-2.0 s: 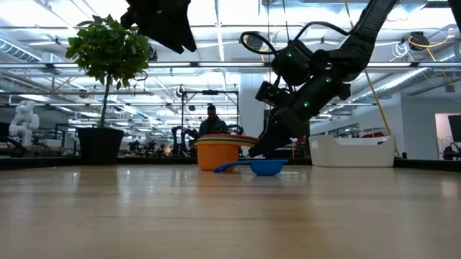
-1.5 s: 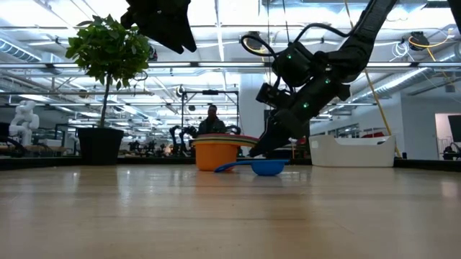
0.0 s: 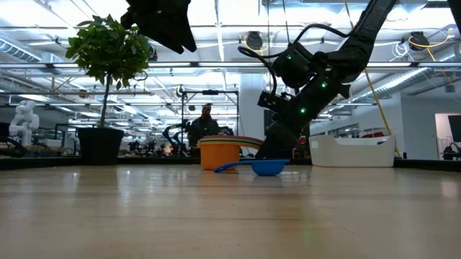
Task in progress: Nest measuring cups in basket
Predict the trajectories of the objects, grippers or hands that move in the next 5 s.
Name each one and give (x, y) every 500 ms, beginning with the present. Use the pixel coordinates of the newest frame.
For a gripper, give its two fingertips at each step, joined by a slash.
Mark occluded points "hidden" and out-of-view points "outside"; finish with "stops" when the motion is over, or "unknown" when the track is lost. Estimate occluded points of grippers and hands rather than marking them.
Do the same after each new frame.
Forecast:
robot's left gripper: (184, 52)/(195, 51) (184, 53)/(195, 51) (185, 53)/(197, 50) (193, 41)/(205, 34) (198, 33)/(210, 23) (199, 33)/(211, 23) (199, 33)/(211, 23) (199, 33)/(210, 24) (200, 32)/(211, 22) stops
robot's right gripper: (260, 154)/(264, 148) (268, 158)/(271, 151) (289, 138)/(290, 135) (308, 131)/(291, 126) (317, 130)/(299, 117) (306, 163)/(290, 145) (289, 174)/(275, 152) (301, 169)/(286, 148) (295, 166)/(281, 144) (293, 164)/(282, 148) (292, 164)/(283, 152)

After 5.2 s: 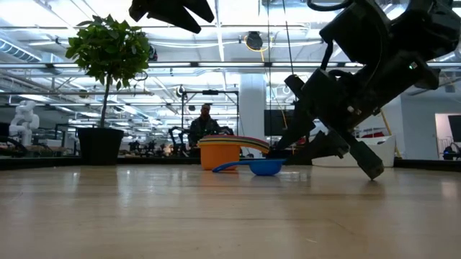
blue measuring cup: (255, 166) (248, 166) (246, 166) (247, 166) (247, 166) (247, 166) (247, 166) (245, 165) (241, 158) (242, 130) (263, 82)
robot's right gripper: (291, 164)/(284, 153) (288, 178)/(281, 169) (284, 175)/(284, 175) (283, 156)/(283, 156) (286, 154)/(284, 150) (277, 167)/(267, 151) (278, 168)/(268, 154) (275, 169)/(270, 161) (272, 163)/(270, 161) (271, 124)/(271, 124) (297, 73)/(296, 72)

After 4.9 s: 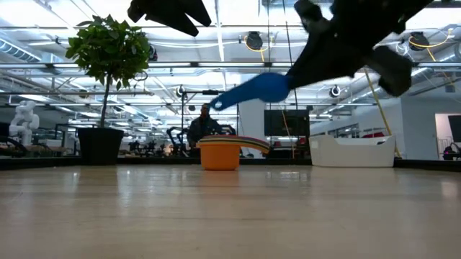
blue measuring cup: (256, 90) (291, 49) hidden hidden hidden hidden hidden hidden hidden hidden hidden
robot's left gripper: (199, 34)/(210, 25) (199, 34)/(210, 24) (199, 33)/(211, 24) (207, 25)/(218, 14) outside outside outside outside outside outside outside
robot's right gripper: (291, 83)/(291, 83) (330, 43)/(330, 42) outside outside outside outside outside outside outside outside outside

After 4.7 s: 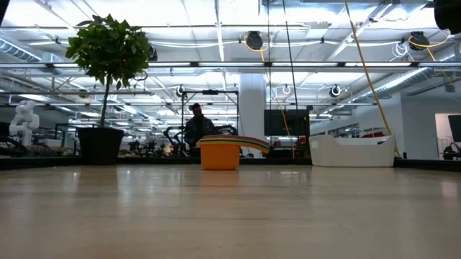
blue measuring cup: hidden hidden hidden hidden hidden hidden (227, 20) (236, 30) (235, 52) (227, 58) (225, 61)
robot's left gripper: outside outside outside outside outside outside (236, 9)/(236, 9) (240, 25)/(240, 25) (238, 47)/(238, 47) (233, 54)/(233, 55) (230, 57)/(230, 57)
robot's right gripper: outside outside outside outside outside (281, 1)/outside outside outside (264, 6)/outside (258, 38)/(257, 25) (255, 37)/(254, 32)

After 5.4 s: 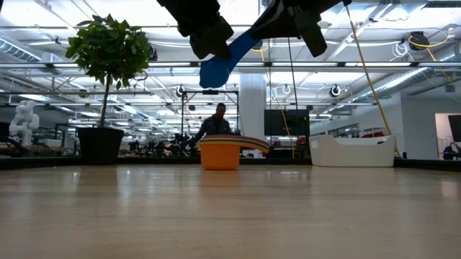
blue measuring cup: (225, 61) (226, 61) (226, 61) (227, 62) (228, 70) (230, 80) (229, 91) (222, 106) (218, 117) (220, 119) (223, 118)
robot's left gripper: (230, 57)/(230, 58) (230, 58)/(230, 58) (230, 58)/(230, 58) (227, 53)/(230, 58) (204, 44)/(212, 53) (186, 52)/(193, 58) (186, 48)/(193, 53) stops
robot's right gripper: (256, 38)/(255, 35) (256, 43)/(255, 37) (255, 41)/(255, 39) (255, 40)/(255, 40) (261, 67)/(261, 67) (251, 73)/(251, 73) (261, 73)/(261, 73) (246, 99)/(246, 99) (246, 101)/(246, 101) (248, 106)/(248, 106) (248, 105)/(248, 104)

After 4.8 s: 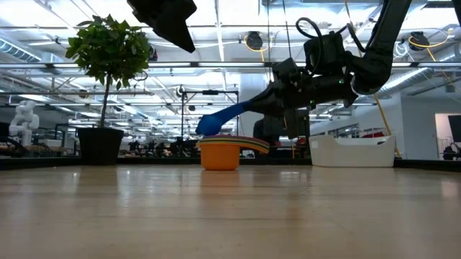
blue measuring cup: (220, 119) (228, 116) (231, 115) (230, 109) (229, 113) (227, 115) (225, 116) (223, 117) (227, 126) (231, 134) (233, 139)
robot's right gripper: (248, 106)/(248, 106) (252, 98)/(252, 97) (255, 95)/(255, 94) (254, 89)/(254, 88) (253, 86)/(253, 86) (251, 91)/(251, 91) (250, 87)/(250, 86) (247, 93)/(247, 92) (249, 100)/(248, 96) (251, 106)/(249, 100) (255, 84)/(255, 79)

